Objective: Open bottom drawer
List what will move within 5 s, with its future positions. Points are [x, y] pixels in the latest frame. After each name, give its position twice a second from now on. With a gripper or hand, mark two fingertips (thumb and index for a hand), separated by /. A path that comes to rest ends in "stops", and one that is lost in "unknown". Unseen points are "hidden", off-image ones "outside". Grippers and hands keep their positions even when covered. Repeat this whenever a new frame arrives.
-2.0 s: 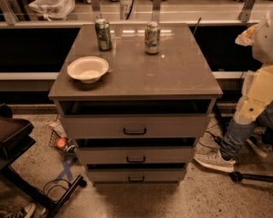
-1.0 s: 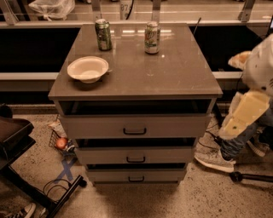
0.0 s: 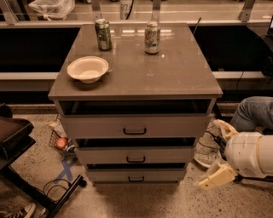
robot gripper: [214, 121]/[200, 186] [213, 118]/[198, 183] [201, 126]/[186, 186] [194, 136]/[174, 187] [189, 146]/[170, 191] [186, 149]/[167, 194] [180, 158]/[163, 201] [177, 168]/[160, 208] [173, 171]/[159, 211] [171, 170]/[158, 210] [165, 169]/[154, 207]
human hand: outside outside outside outside [223, 64]/[227, 60] [221, 68]/[225, 65] [211, 72]/[209, 69] [219, 87]/[218, 85] [243, 134]/[247, 139] [251, 130]/[254, 135] [254, 127]/[260, 132]

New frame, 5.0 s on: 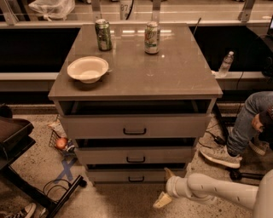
robot gripper: [165, 169]/[154, 207] [164, 167]/[153, 201] [163, 165]/[152, 196] [161, 164]/[152, 190] [159, 166]/[153, 181] [157, 168]/[154, 179] [157, 169]/[155, 179] [157, 171]/[156, 180] [157, 175]/[155, 183] [157, 177]/[155, 185] [160, 171]/[154, 192]
human hand: [254, 127]/[260, 132] [254, 123]/[256, 127] [255, 118]/[252, 123] [256, 109]/[252, 113] [261, 89]/[259, 93] [267, 92]/[264, 95] [270, 96]/[267, 100] [269, 108]/[266, 113] outside outside [263, 119]/[263, 124]

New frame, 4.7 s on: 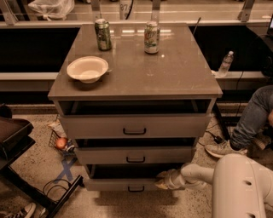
grey drawer with black handle: [136, 179] [136, 178] [136, 178] [136, 180] [136, 184] [136, 184] [136, 185] [136, 187] stops
robot gripper: [157, 176]/[155, 185] [162, 169]/[154, 195] [163, 171]/[155, 194] [161, 178]/[157, 192] [161, 188]/[160, 196] [162, 188]/[160, 197] [163, 191]/[161, 200] [163, 195]/[162, 204] [164, 201]/[164, 210] stops
human hand: [271, 120]/[271, 126] [258, 118]/[259, 123] [257, 122]/[258, 127] [259, 126]/[262, 132] outside [266, 129]/[266, 133] [255, 121]/[255, 125] [248, 109]/[248, 114] [249, 99]/[247, 103] [252, 95]/[251, 99] [249, 98]/[248, 102]

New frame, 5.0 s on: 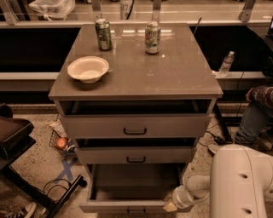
robot gripper: [164, 199]/[163, 208] [170, 192]/[164, 213] [175, 185]/[164, 216] [174, 186]/[163, 215] [171, 183]/[164, 207] [169, 179]/[164, 195] [166, 179]/[164, 189] [163, 182]/[162, 188] [160, 183]/[159, 188] [158, 184]/[157, 189] [159, 191]/[158, 196]
human hand: [249, 98]/[248, 102] [254, 104]/[252, 109] [258, 110]/[256, 116] [267, 123]/[265, 129] [268, 128]/[267, 134] [265, 130]/[267, 135] [264, 130]/[267, 135] [263, 130]/[266, 135] [260, 120]/[259, 126] [257, 111]/[253, 117] [260, 117]/[257, 123]

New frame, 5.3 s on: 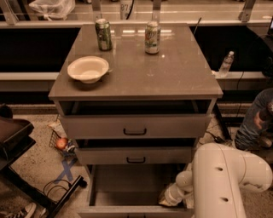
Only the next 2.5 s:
robot gripper: [160, 198]/[159, 203] [161, 201]/[160, 206] [161, 205]/[160, 210] [162, 205]/[161, 213] [165, 197]/[162, 216] [166, 192]/[163, 216]
human hand: [261, 122]/[261, 129] [261, 125]/[262, 130] [261, 127]/[263, 132] [259, 125]/[260, 130] [252, 114]/[252, 119] [248, 107]/[247, 112]

